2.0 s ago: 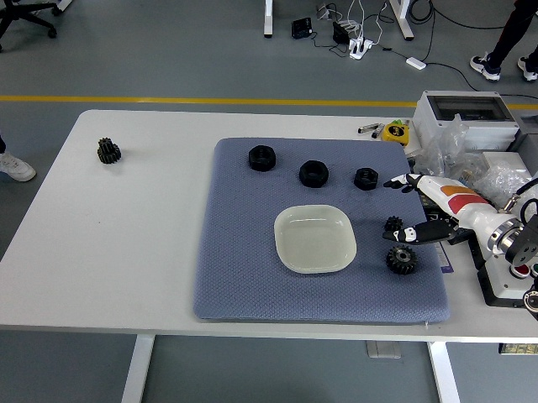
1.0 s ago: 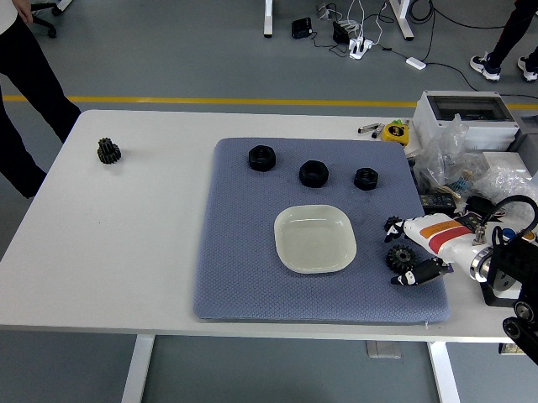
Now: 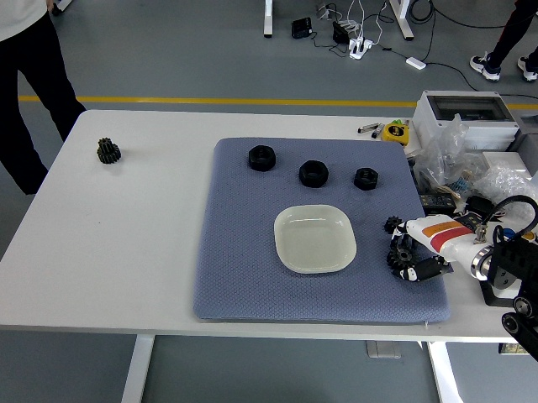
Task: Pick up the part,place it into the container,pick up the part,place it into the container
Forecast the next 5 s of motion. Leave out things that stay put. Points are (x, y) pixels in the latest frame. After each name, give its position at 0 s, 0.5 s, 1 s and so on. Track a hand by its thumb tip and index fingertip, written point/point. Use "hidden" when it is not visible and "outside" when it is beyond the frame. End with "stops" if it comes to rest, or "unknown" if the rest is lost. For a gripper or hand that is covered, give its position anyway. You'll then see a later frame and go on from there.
large black gear: (401, 259) (388, 250) (338, 238) (313, 234) (291, 241) (287, 231) stops
white-gloved robot hand: (393, 272)/(393, 249) (380, 264)/(377, 238) (334, 253)/(326, 226) (310, 250)/(301, 224) (303, 264)/(281, 211) (330, 226)/(320, 170) (370, 237)/(367, 202) (376, 232)/(377, 208) (382, 235)/(385, 216) (388, 237)/(388, 221) (393, 232)/(388, 220)
bystander's hand: outside outside outside outside outside outside outside outside outside (37, 103)/(36, 111) (74, 107)/(73, 114)

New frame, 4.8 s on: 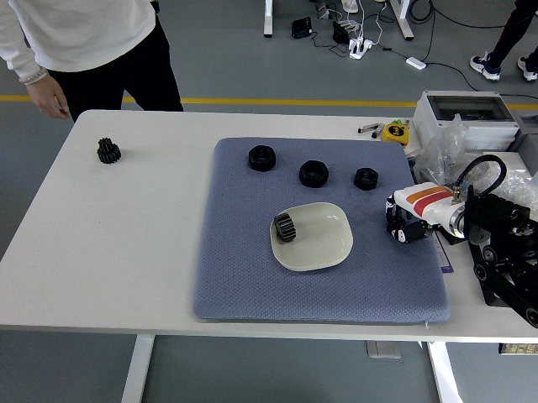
small black gear: (395, 225) (396, 225) (361, 217) (329, 218) (330, 232) (330, 241) stops
white-gloved robot hand: (393, 233)/(388, 221) (393, 232)/(388, 220) (360, 226)/(352, 211) (329, 229)/(318, 212) (337, 245)/(311, 209) (344, 239)/(314, 187) (356, 207)/(346, 150) (402, 196)/(403, 148) (471, 194)/(456, 165) (487, 185)/(469, 182) (486, 194)/(468, 191)
bystander's hand: (67, 112)/(66, 118) (85, 99)/(84, 107) (80, 104)/(79, 111) (77, 107)/(75, 114) (69, 103)/(68, 110) (43, 82)/(44, 88) (9, 53)/(14, 58) outside outside outside outside

